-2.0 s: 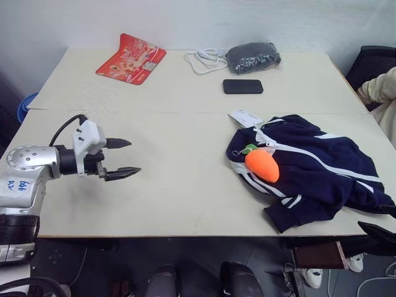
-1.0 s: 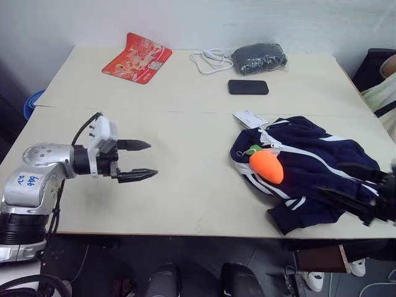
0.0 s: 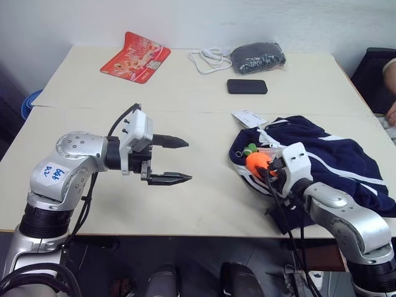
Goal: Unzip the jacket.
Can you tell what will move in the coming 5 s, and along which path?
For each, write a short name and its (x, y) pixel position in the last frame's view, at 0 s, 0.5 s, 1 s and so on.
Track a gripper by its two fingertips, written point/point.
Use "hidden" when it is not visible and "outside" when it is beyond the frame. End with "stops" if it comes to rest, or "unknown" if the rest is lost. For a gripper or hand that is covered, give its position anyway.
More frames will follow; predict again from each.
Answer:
navy jacket with white stripes: (310, 171) (311, 171) (305, 168) (303, 168) (309, 169) (318, 174) (318, 174) (313, 171) (306, 170) (292, 166) (239, 158)
orange plush carrot: (260, 163) (270, 150) (385, 139) (385, 163) (394, 167) hidden hidden (394, 172) (393, 170) (390, 165) (387, 161)
white paper zipper tag: (249, 119) (251, 119) (244, 118) (243, 118) (248, 118) (259, 121) (259, 121) (254, 118) (251, 116) (241, 112) (209, 113)
left gripper: (189, 145)/(192, 178) (194, 142)/(197, 174) (197, 135)/(202, 167) (197, 136)/(203, 169) (206, 136)/(206, 167) (244, 139)/(234, 166) (266, 150)/(259, 162) (245, 155)/(243, 161) (239, 152)/(237, 158) (223, 148)/(221, 154) (168, 158)/(167, 163)
right gripper: (268, 161)/(256, 169) (278, 149)/(271, 160) (389, 135)/(374, 145) (387, 152)/(377, 167) (374, 133)/(374, 176) (337, 146)/(324, 174) (334, 157)/(316, 182) (377, 201)/(353, 209) (373, 198)/(369, 204) (361, 189)/(359, 195) (300, 171)/(299, 176)

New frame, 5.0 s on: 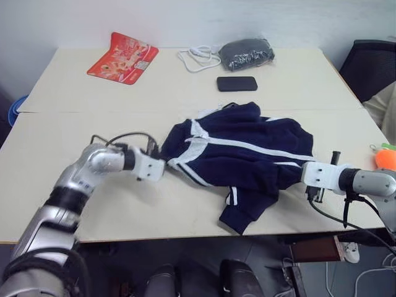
navy jacket with white stripes: (239, 158) (223, 176) (224, 180) (224, 182) (225, 183) stops
orange plush carrot: (387, 161) (390, 168) (390, 169) (390, 170) (392, 170) hidden hidden hidden hidden hidden hidden
white paper zipper tag: (209, 113) (178, 132) (177, 136) (177, 138) (178, 138) (177, 137) (177, 137) (178, 136) (183, 136) (191, 134) (192, 134)
left gripper: (168, 158)/(167, 163) (152, 196)/(151, 201) (151, 197)/(150, 202) (142, 168)/(147, 187) (121, 125)/(137, 137) (143, 130)/(151, 138) (160, 129)/(158, 140) (176, 129)/(165, 142) (181, 127)/(171, 142) (188, 132)/(180, 141) (184, 134)/(177, 140)
right gripper: (300, 171)/(299, 176) (296, 202)/(296, 207) (303, 210)/(303, 215) (302, 191)/(299, 215) (289, 152)/(287, 193) (271, 138)/(263, 176) (265, 137)/(255, 174) (259, 136)/(247, 173) (261, 134)/(249, 171) (262, 138)/(250, 173) (262, 138)/(250, 173)

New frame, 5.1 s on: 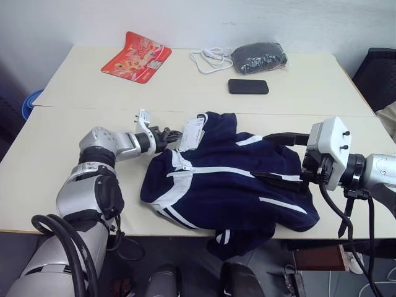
white paper zipper tag: (192, 134) (186, 137) (187, 137) (183, 132) (198, 132) (238, 168) (231, 166) (224, 165) (221, 161) (224, 158) (230, 154)
left gripper: (183, 134)/(176, 139) (181, 134)/(172, 147) (191, 134)/(180, 145) (181, 136)/(175, 143) (193, 136)/(184, 154) (228, 161)/(228, 168) (199, 155)/(200, 169) (170, 148)/(173, 171) (164, 148)/(167, 177) (168, 150)/(170, 178) (170, 150)/(173, 178)
right gripper: (262, 137)/(250, 173) (262, 137)/(250, 173) (262, 139)/(249, 175) (262, 141)/(249, 176) (265, 143)/(253, 178) (278, 153)/(265, 184) (254, 154)/(244, 182) (229, 155)/(223, 180) (209, 160)/(206, 178) (209, 158)/(206, 172) (212, 160)/(210, 168)

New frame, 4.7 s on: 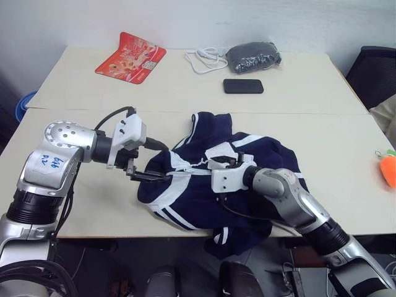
white paper zipper tag: (226, 155) (233, 153) (238, 157) (250, 155) (259, 155) (257, 155) (255, 156) (255, 153) (257, 151) (265, 149) (316, 151)
left gripper: (169, 149)/(171, 178) (171, 150)/(173, 178) (197, 147)/(195, 173) (195, 154)/(192, 179) (192, 160)/(190, 184) (192, 159)/(189, 184) (191, 159)/(189, 184) (191, 159)/(189, 184) (191, 159)/(188, 184) (188, 160)/(186, 184) (186, 159)/(184, 183)
right gripper: (210, 158)/(207, 170) (213, 161)/(212, 166) (219, 163)/(218, 167) (239, 161)/(238, 166) (260, 161)/(258, 173) (249, 158)/(245, 173) (237, 156)/(232, 173) (229, 159)/(225, 170) (234, 164)/(233, 167) (248, 163)/(247, 167) (292, 158)/(291, 161)

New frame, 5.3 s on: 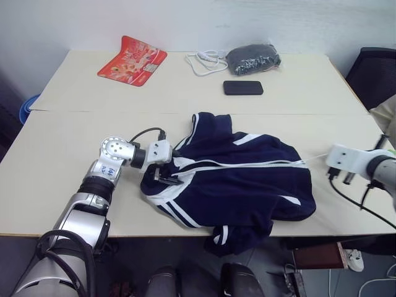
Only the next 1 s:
white paper zipper tag: (362, 155) hidden (318, 153)
left gripper: (185, 158)/(184, 183) (178, 159)/(178, 183) (170, 159)/(171, 183)
right gripper: (329, 153)/(328, 156) (329, 151)/(325, 161) (313, 148)/(307, 165)

